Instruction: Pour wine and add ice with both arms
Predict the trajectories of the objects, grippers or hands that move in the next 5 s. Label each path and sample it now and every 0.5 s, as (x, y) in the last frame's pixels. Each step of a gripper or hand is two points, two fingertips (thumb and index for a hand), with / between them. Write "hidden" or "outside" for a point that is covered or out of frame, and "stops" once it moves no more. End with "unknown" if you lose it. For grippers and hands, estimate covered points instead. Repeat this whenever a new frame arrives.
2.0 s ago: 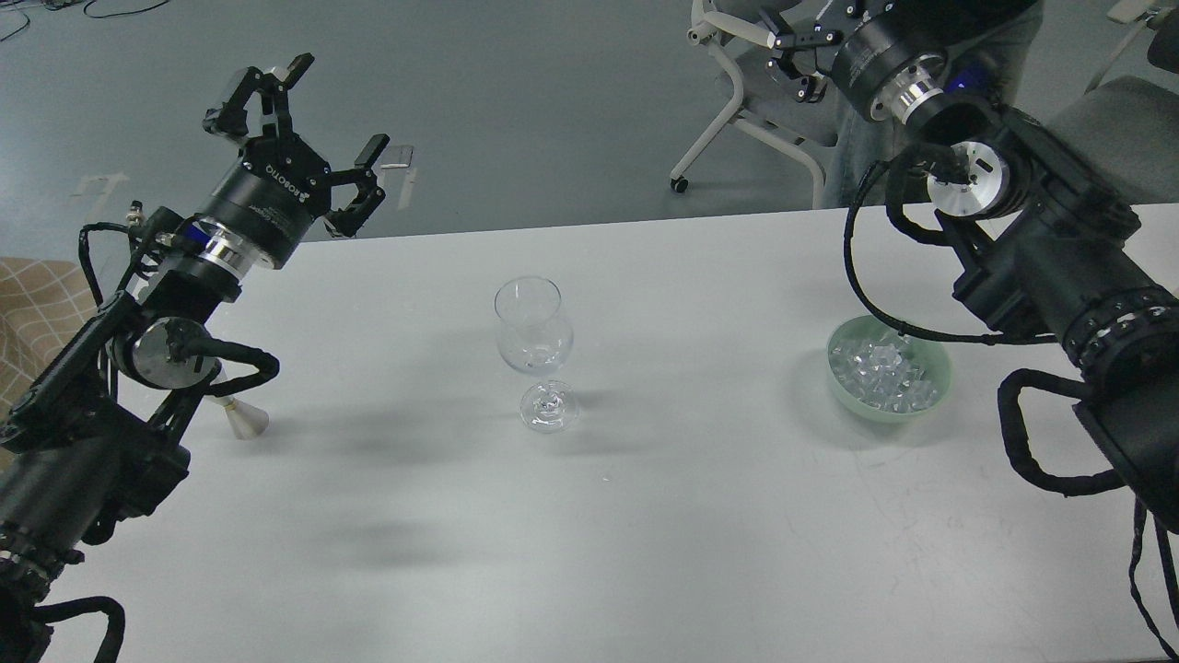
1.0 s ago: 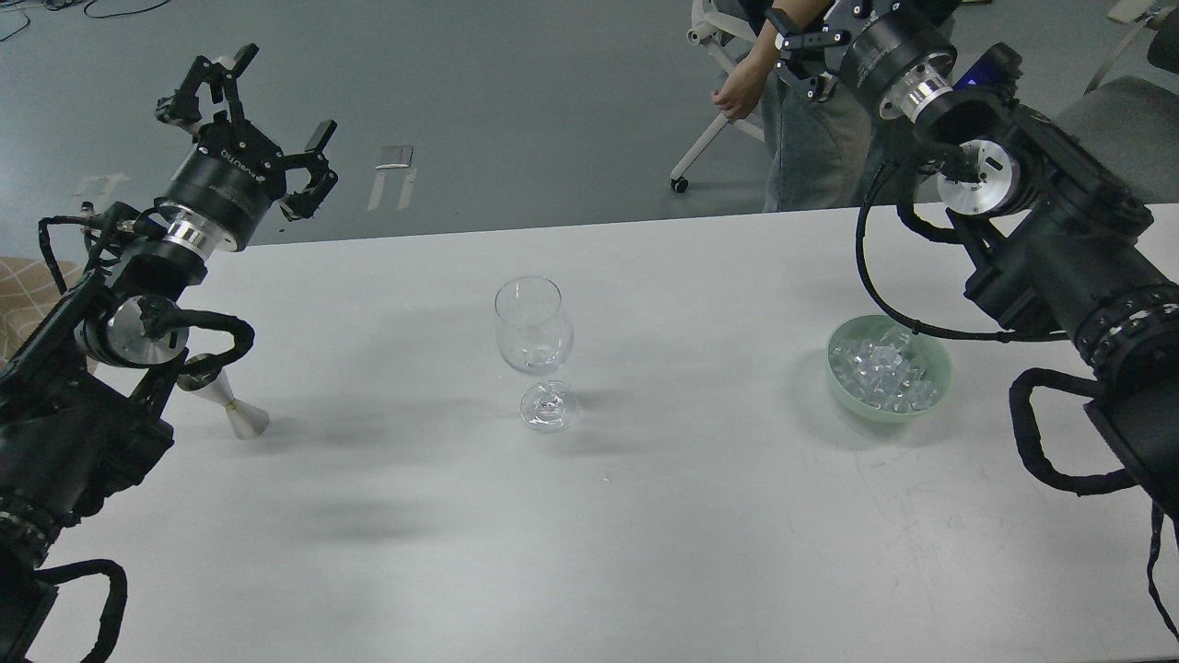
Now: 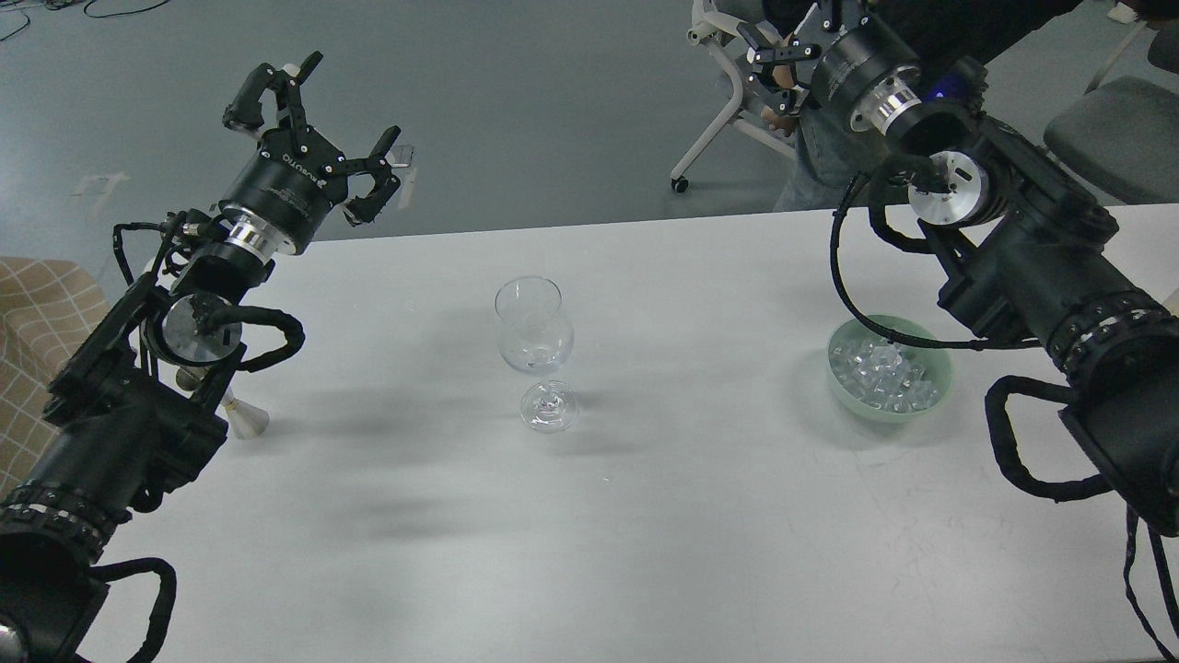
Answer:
hand on the left: (770, 114)/(787, 133) (773, 107)/(789, 125) (777, 101)/(792, 116) (785, 33)/(796, 48) outside outside outside outside outside outside outside
hand on the right: outside outside outside (1063, 60)/(1078, 75) (1110, 40)/(1123, 53) (1160, 26)/(1175, 41) (983, 102)/(994, 115) (985, 110)/(995, 125) outside outside outside
robot's left gripper: (318, 58)/(390, 125) (312, 47)/(390, 114) (316, 53)/(395, 119) (264, 96)/(349, 157) (241, 131)/(330, 186) (257, 90)/(339, 156) (284, 70)/(354, 145) (273, 90)/(349, 160) (164, 166)/(258, 218) (94, 289)/(194, 319) (113, 366)/(209, 380)
robot's right gripper: outside/(746, 26) outside/(745, 25) outside/(743, 24) outside/(743, 32) outside/(733, 40) outside/(719, 31) outside/(716, 39) outside/(711, 38) outside/(712, 39) outside/(709, 42) outside/(704, 47)

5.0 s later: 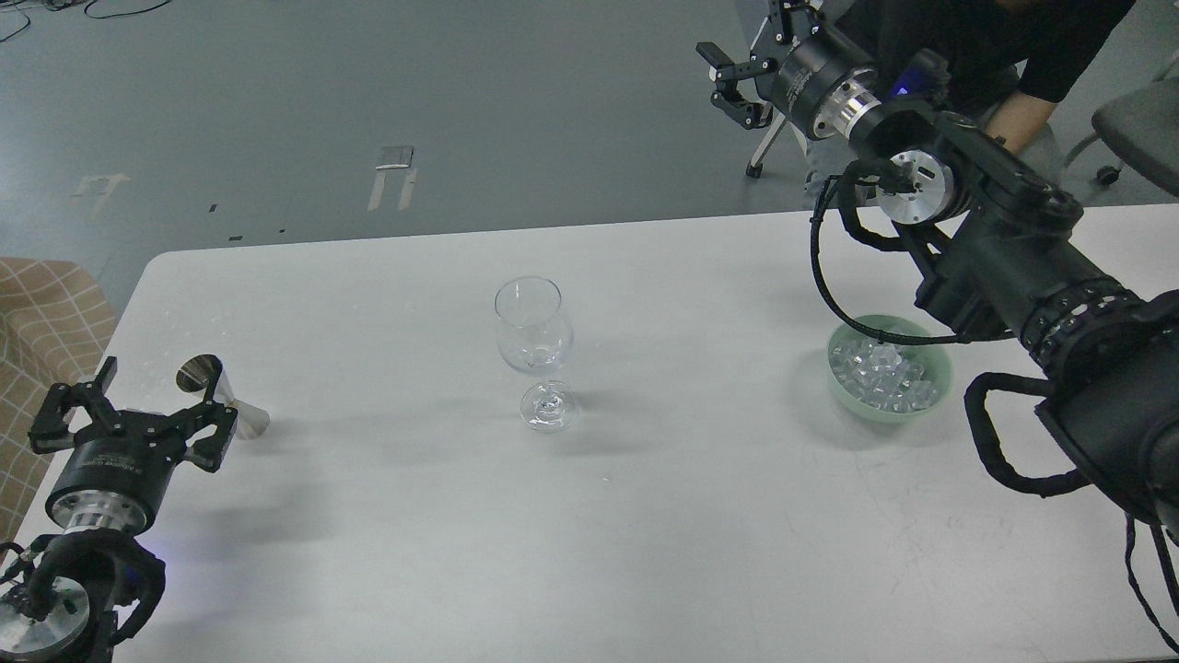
steel jigger: (223, 394) (223, 394) (223, 394) (223, 394) (223, 394) (221, 393) (223, 380) (216, 356) (235, 267) (272, 243) (334, 240)
robot's left gripper: (114, 367)/(210, 381) (128, 403)/(220, 413) (181, 406)/(267, 409) (196, 394)/(270, 395) (204, 382)/(257, 383) (220, 373)/(239, 374) (228, 373)/(228, 373) (223, 345)/(223, 345) (244, 255)/(244, 255) (290, 224)/(290, 224) (364, 216)/(364, 216)
robot's right gripper: outside/(704, 47) outside/(706, 55) outside/(706, 56) outside/(705, 52) outside/(705, 52) outside/(704, 48) outside/(704, 47) outside/(704, 48) outside/(708, 57) (799, 7)/(754, 90) (816, 34)/(768, 112)

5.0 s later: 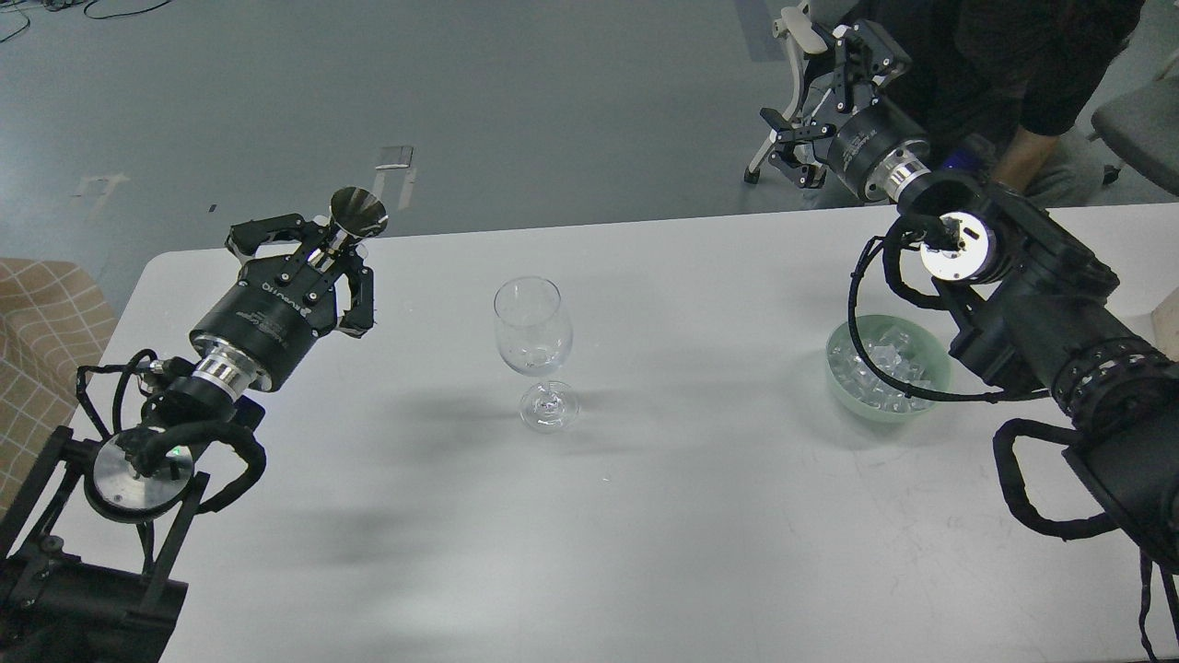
steel jigger: (332, 239) (396, 260) (417, 257) (425, 253) (432, 247) (438, 241) (437, 241) (433, 230) (364, 181) (296, 233) (287, 298)
robot's left gripper: (361, 216)/(361, 216) (420, 235)/(420, 235) (447, 237)/(447, 237) (454, 241)/(454, 241) (451, 233)/(451, 233) (452, 217)/(452, 217) (448, 214)/(448, 214) (451, 200)/(451, 200) (381, 151)/(381, 151) (288, 253)/(291, 254) (265, 321)/(294, 326)

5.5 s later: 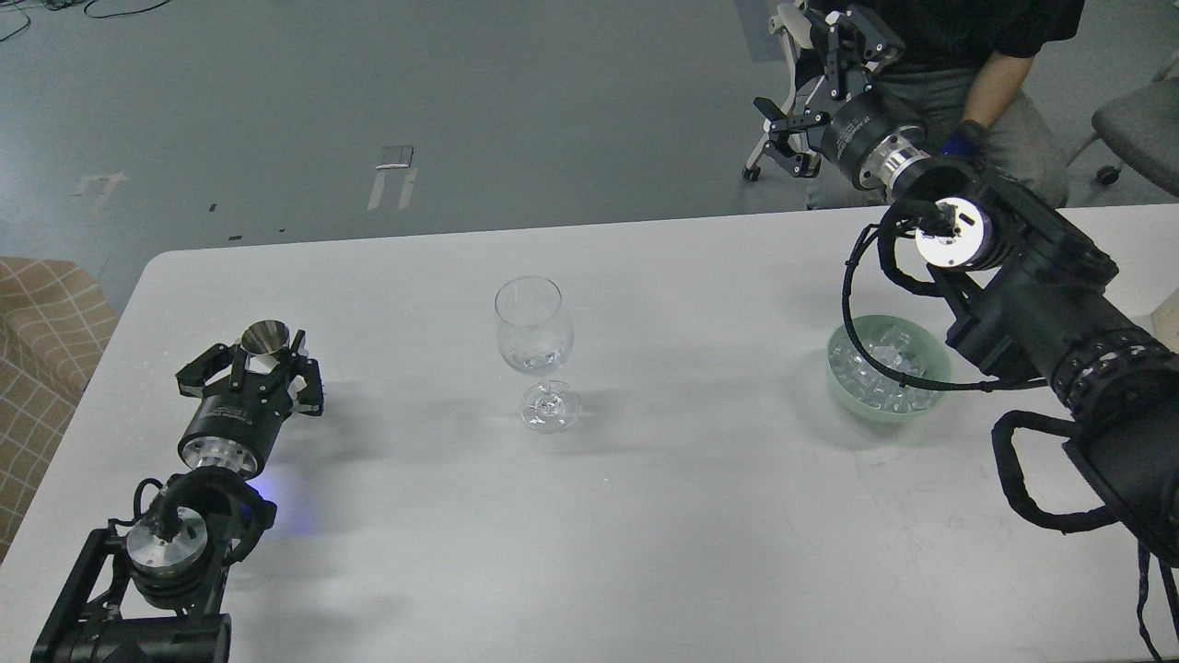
hand on the left: outside outside outside outside outside outside outside outside (1118, 125)/(1144, 136) (1175, 227)/(1177, 263) outside
robot's left gripper: (259, 327)/(297, 333) (250, 328)/(306, 338) (232, 324)/(312, 343) (225, 351)/(306, 372) (150, 359)/(238, 388) outside/(88, 303) (163, 72)/(229, 152) (232, 65)/(281, 147) stops
robot's right gripper: (809, 21)/(762, 101) (809, 21)/(762, 101) (810, 19)/(763, 99) (811, 18)/(764, 99) outside/(827, 71) (953, 83)/(943, 162) (933, 205)/(986, 223) (908, 322)/(972, 294) (872, 358)/(927, 337) (866, 360)/(904, 345) (870, 365)/(897, 354)

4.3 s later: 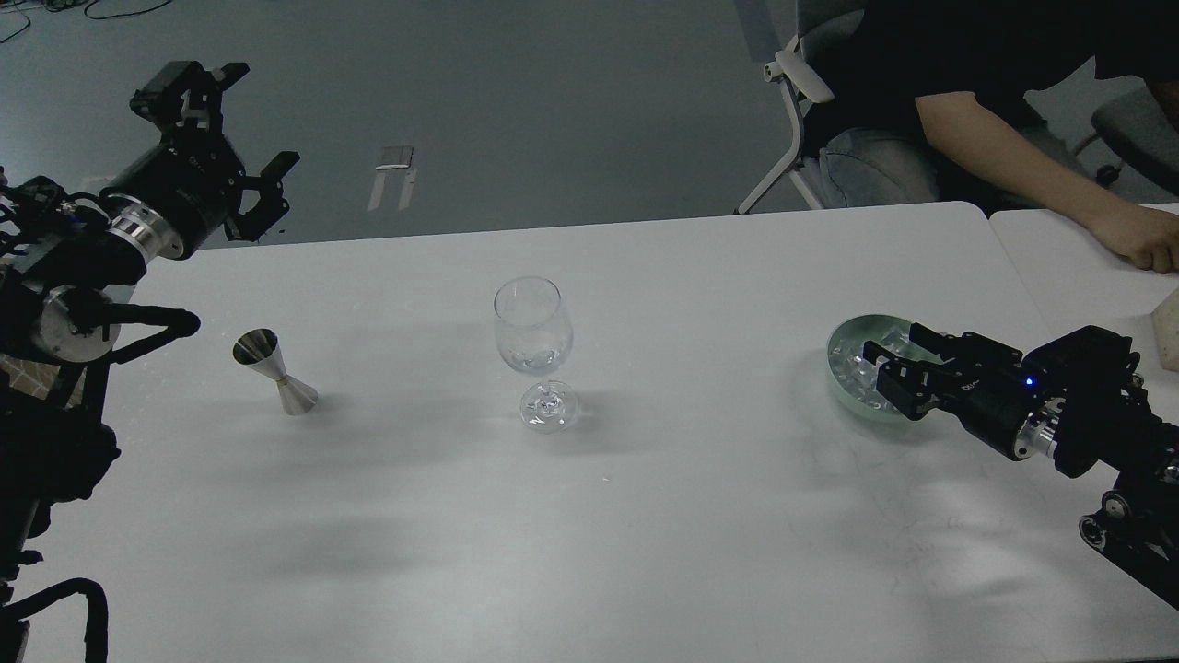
hand on the left: (1175, 227)/(1177, 263) outside outside outside (1177, 306)/(1176, 351) outside outside outside (1177, 320)/(1175, 377) (1176, 308)/(1175, 382) (1175, 302)/(1175, 387)
robot's right gripper: (865, 355)/(905, 339) (868, 366)/(899, 353) (875, 365)/(898, 356) (881, 366)/(892, 361) (884, 364)/(896, 359) (882, 361)/(900, 354) (890, 348)/(913, 340) (878, 353)/(904, 344) (875, 345)/(903, 336) (867, 346)/(896, 337) (861, 346)/(891, 336)

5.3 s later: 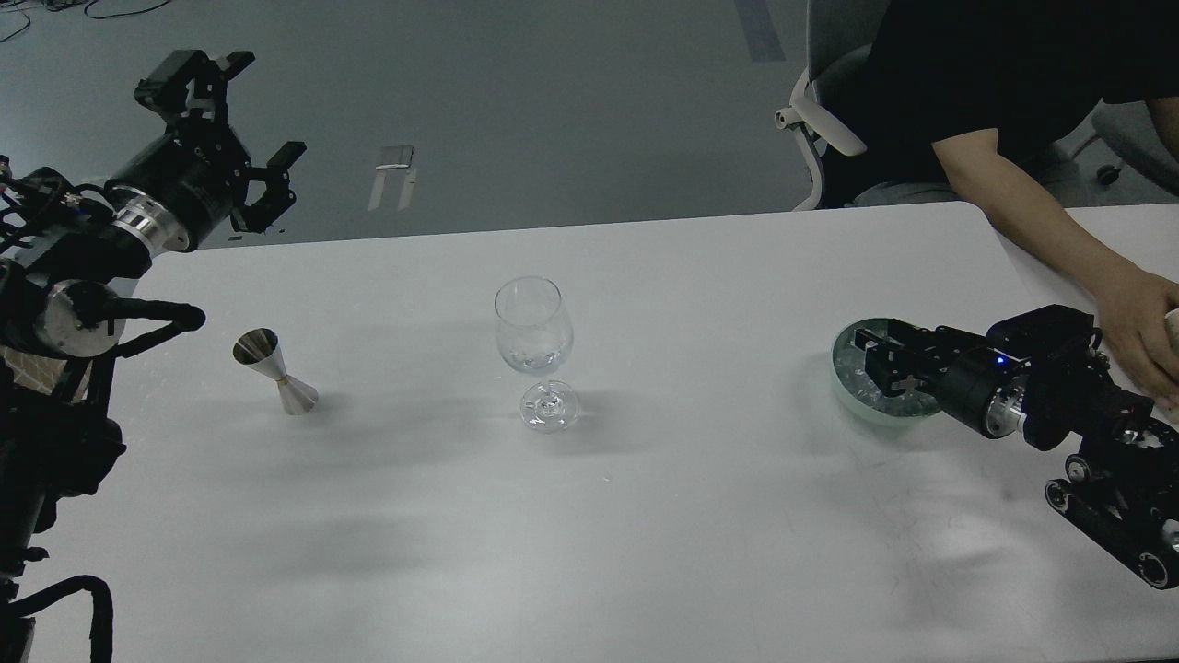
robot's right gripper: (856, 344)/(886, 335) (854, 342)/(879, 335) (847, 344)/(871, 337) (849, 350)/(875, 341) (856, 353)/(882, 344) (850, 348)/(876, 339) (848, 354)/(874, 345) (849, 357)/(875, 348) (847, 360)/(872, 351) stops

